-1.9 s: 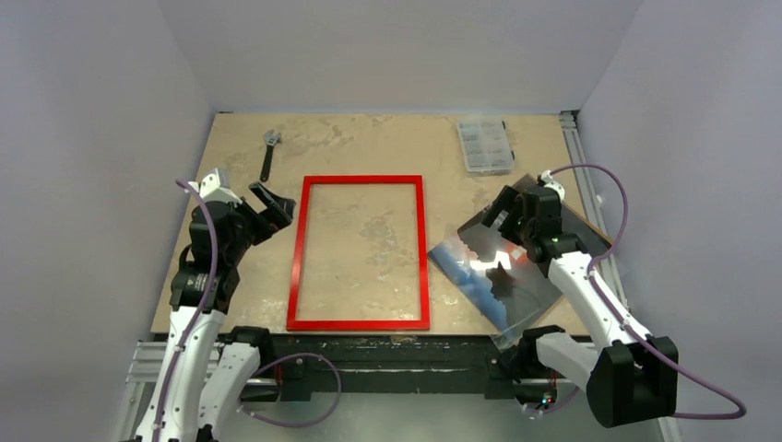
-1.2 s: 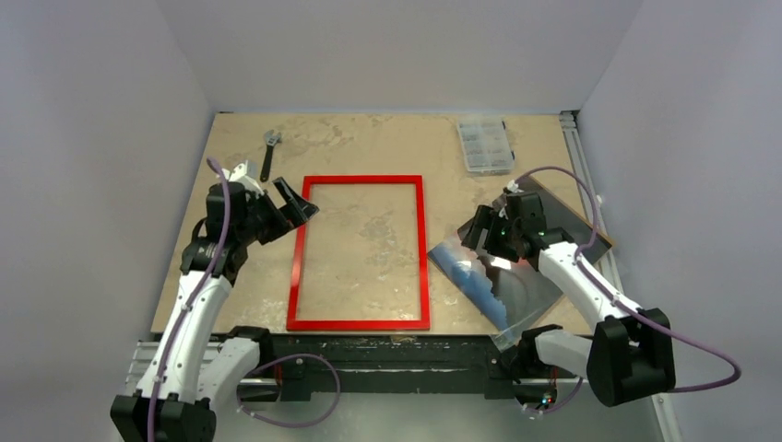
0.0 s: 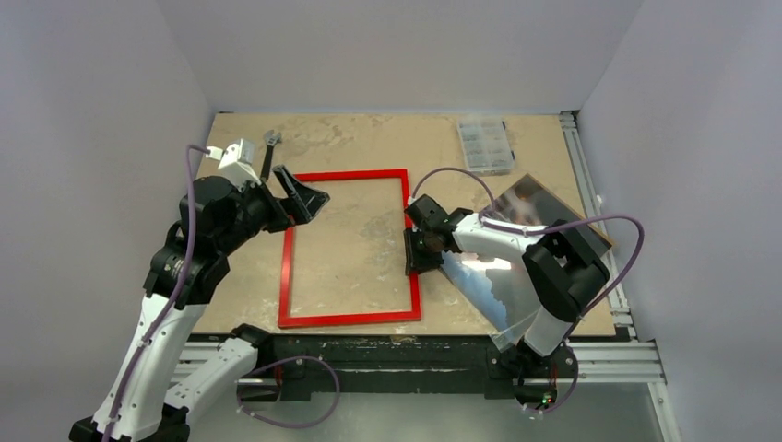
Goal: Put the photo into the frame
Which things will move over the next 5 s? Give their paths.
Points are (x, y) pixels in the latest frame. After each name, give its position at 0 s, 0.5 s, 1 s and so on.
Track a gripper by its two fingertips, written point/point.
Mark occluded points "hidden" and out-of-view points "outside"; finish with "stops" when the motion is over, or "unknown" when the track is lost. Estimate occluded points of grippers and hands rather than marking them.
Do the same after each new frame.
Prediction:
red picture frame: (349, 247) (334, 238) stops
robot's left gripper: (296, 202)/(325, 194) (298, 202)/(327, 193) (311, 206)/(339, 196) (351, 223)/(380, 214) (413, 234)/(444, 231) (419, 238)/(450, 237) (417, 234)/(449, 233) (420, 236)/(451, 234) (450, 283)/(476, 278) (467, 307)/(488, 297) (470, 304)/(490, 292)
robot's right gripper: (408, 272)/(414, 271) (394, 257)/(399, 257) (391, 263)/(409, 263) (431, 255)/(452, 260) (472, 255)/(495, 267) (478, 260)/(504, 274) (445, 248)/(471, 256) (460, 252)/(486, 264) (479, 248)/(503, 263) (486, 247)/(509, 263) (486, 246)/(509, 263)

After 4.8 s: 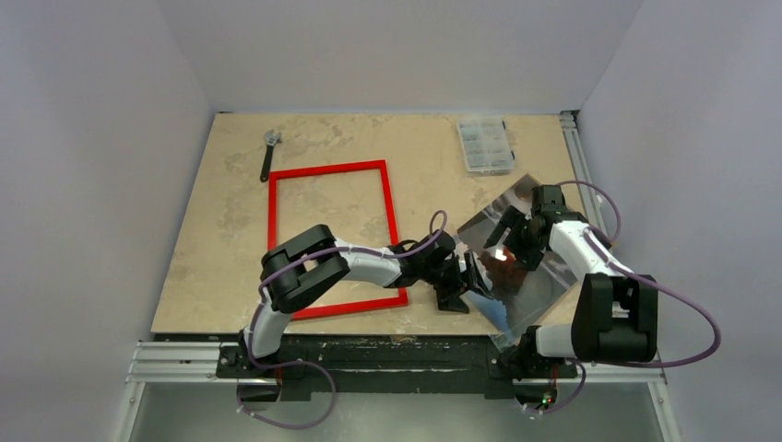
robot's left gripper: (470, 308)/(491, 296) (468, 290)/(487, 280) (455, 269)/(473, 259) (436, 258)/(455, 249) (427, 242)/(446, 231) (437, 230)/(452, 222) (442, 232)/(455, 226) (447, 233)/(460, 228) (451, 229)/(469, 227) (449, 227)/(469, 225) (454, 218)/(474, 217)

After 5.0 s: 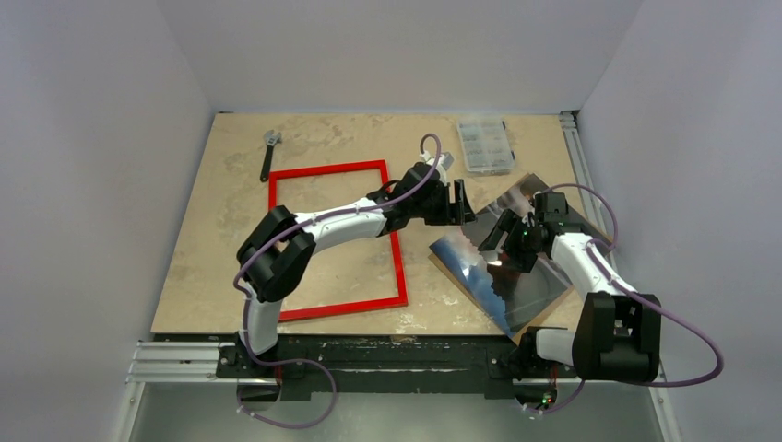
clear plastic sheet: (517, 256) (517, 256) (517, 256) (517, 256) (517, 256) (515, 256) (509, 256) (475, 254) (421, 255) (394, 258) (393, 258)
robot's left gripper: (455, 218)/(475, 217) (442, 233)/(462, 230) (438, 228)/(456, 223) (446, 223)/(459, 218) (455, 218)/(464, 213) (465, 233)/(473, 229) (471, 246)/(472, 245) (442, 219)/(442, 219) (364, 247)/(364, 247) (320, 260)/(347, 250) (323, 289)/(348, 274)
robot's right gripper: (480, 248)/(500, 263) (481, 247)/(500, 262) (471, 250)/(488, 265) (466, 243)/(481, 259) (476, 245)/(493, 261) (484, 220)/(503, 235) (485, 223)/(503, 239) (481, 221)/(500, 236) (477, 223)/(497, 237) (478, 224)/(498, 237) (476, 218)/(497, 231)

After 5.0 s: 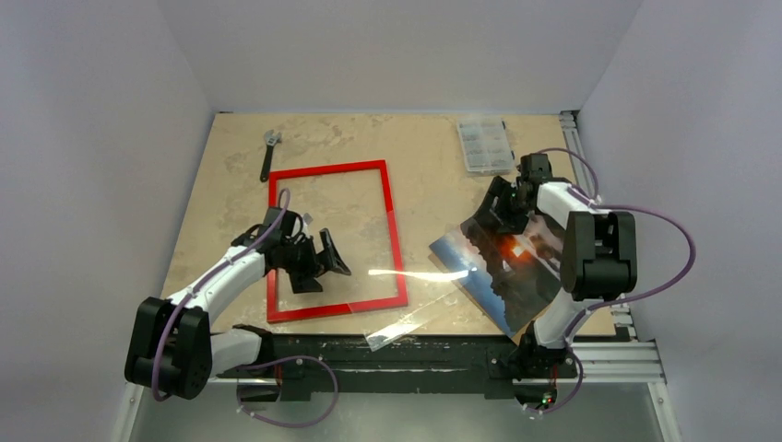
clear plastic sheet: (393, 258) (390, 260) (391, 256) (391, 256) (391, 256) (391, 256) (407, 263) (408, 272) (400, 281) (393, 287) (386, 291)
robot's left gripper: (324, 288)/(348, 273) (333, 277)/(355, 260) (339, 227)/(363, 214) (319, 226)/(351, 219) (324, 286)/(353, 276) (351, 319)/(377, 306) (369, 316)/(396, 304) (363, 292)/(389, 279) (373, 242)/(402, 232) (350, 271)/(379, 263) (339, 288)/(366, 278)
robot's right gripper: (476, 216)/(496, 229) (461, 230)/(481, 241) (465, 261)/(484, 273) (465, 264)/(485, 278) (455, 219)/(477, 230) (405, 198)/(426, 201) (405, 211)/(422, 215) (424, 225)/(442, 231) (434, 255)/(453, 262) (435, 248)/(454, 254) (425, 261)/(436, 268)

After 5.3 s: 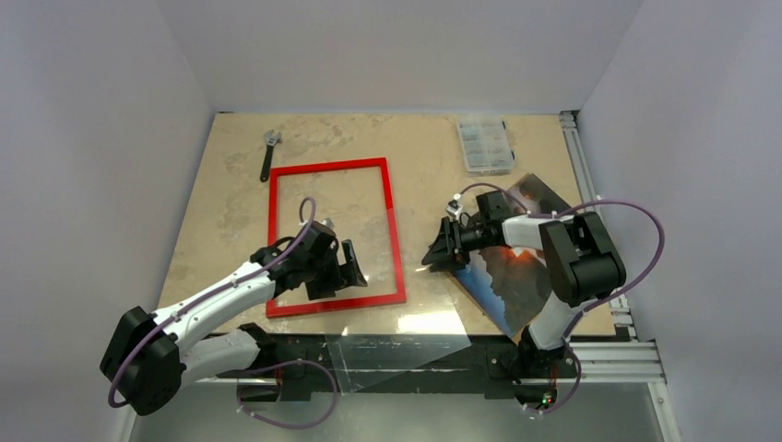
clear plastic sheet: (381, 294) (379, 292) (376, 289) (391, 268) (391, 267) (392, 266) (396, 261) (416, 235) (452, 205) (482, 198) (492, 200)
robot's left gripper: (337, 292)/(364, 282) (337, 293)/(364, 283) (339, 291)/(365, 282) (346, 285)/(372, 277) (350, 285)/(376, 278) (356, 283)/(380, 276) (356, 283)/(380, 276) (346, 260)/(375, 253) (358, 254)/(385, 247) (392, 247)/(412, 245) (405, 258)/(411, 258)
robot's right gripper: (423, 263)/(429, 269) (414, 271)/(416, 274) (422, 261)/(422, 261) (445, 258)/(450, 264) (441, 256)/(448, 265) (437, 260)/(440, 266) (438, 257)/(438, 257) (444, 229)/(444, 229) (483, 168)/(483, 168) (511, 169)/(511, 169) (516, 170)/(516, 170)

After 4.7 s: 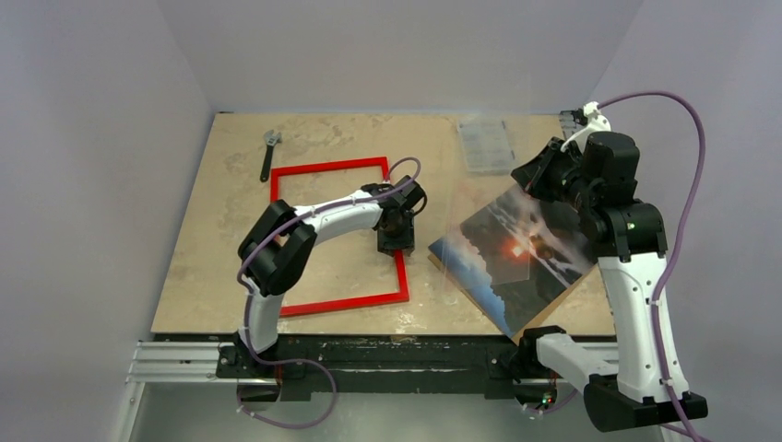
red picture frame: (336, 234) (358, 233) (372, 237) (373, 237) (373, 237) (373, 236) (373, 233) (385, 203) (409, 216) (416, 220) (407, 219)
clear plastic sheet: (492, 200) (492, 200) (492, 200) (489, 200) (487, 203) (489, 215) (485, 226) (461, 227) (450, 220) stops
robot's left gripper: (396, 254)/(408, 254) (416, 263)/(421, 263) (434, 267)/(440, 266) (416, 260)/(447, 253) (392, 234)/(420, 225) (426, 259)/(450, 257) (429, 256)/(433, 256) (435, 220)/(439, 220) (440, 230)/(443, 229) (447, 232)/(451, 232) (447, 230)/(465, 228)
robot's right gripper: (515, 170)/(515, 170) (517, 170)/(517, 170) (517, 169)/(517, 169) (514, 171)/(514, 171) (508, 178)/(508, 178) (513, 191)/(513, 191) (504, 202)/(504, 202) (480, 207)/(480, 207) (465, 199)/(465, 199) (456, 190)/(456, 190) (456, 186)/(456, 186)

